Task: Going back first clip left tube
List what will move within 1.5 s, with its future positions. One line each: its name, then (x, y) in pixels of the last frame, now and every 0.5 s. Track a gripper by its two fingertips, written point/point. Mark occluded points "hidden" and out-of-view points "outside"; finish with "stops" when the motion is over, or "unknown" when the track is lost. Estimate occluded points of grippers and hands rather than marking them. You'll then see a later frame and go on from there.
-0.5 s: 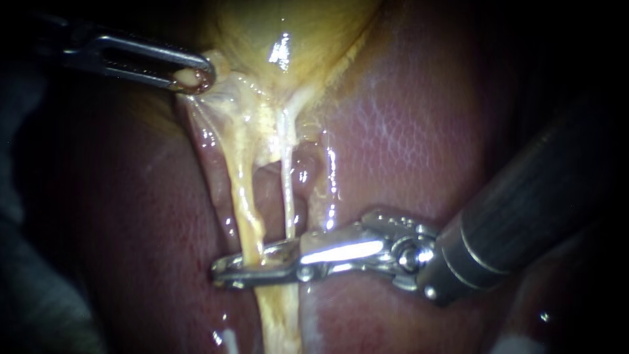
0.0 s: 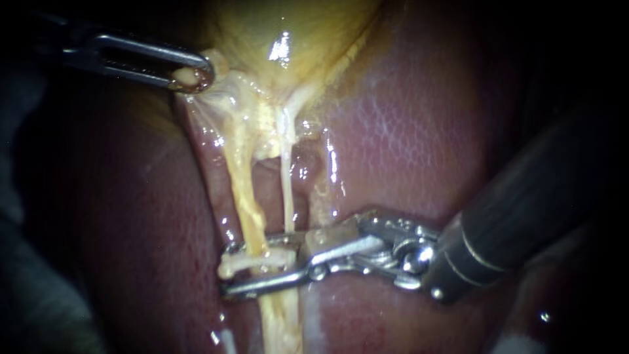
right gripper: (227, 250)/(223, 293) (258, 215)/(241, 270) (335, 192)/(329, 256) (366, 178)/(363, 243)

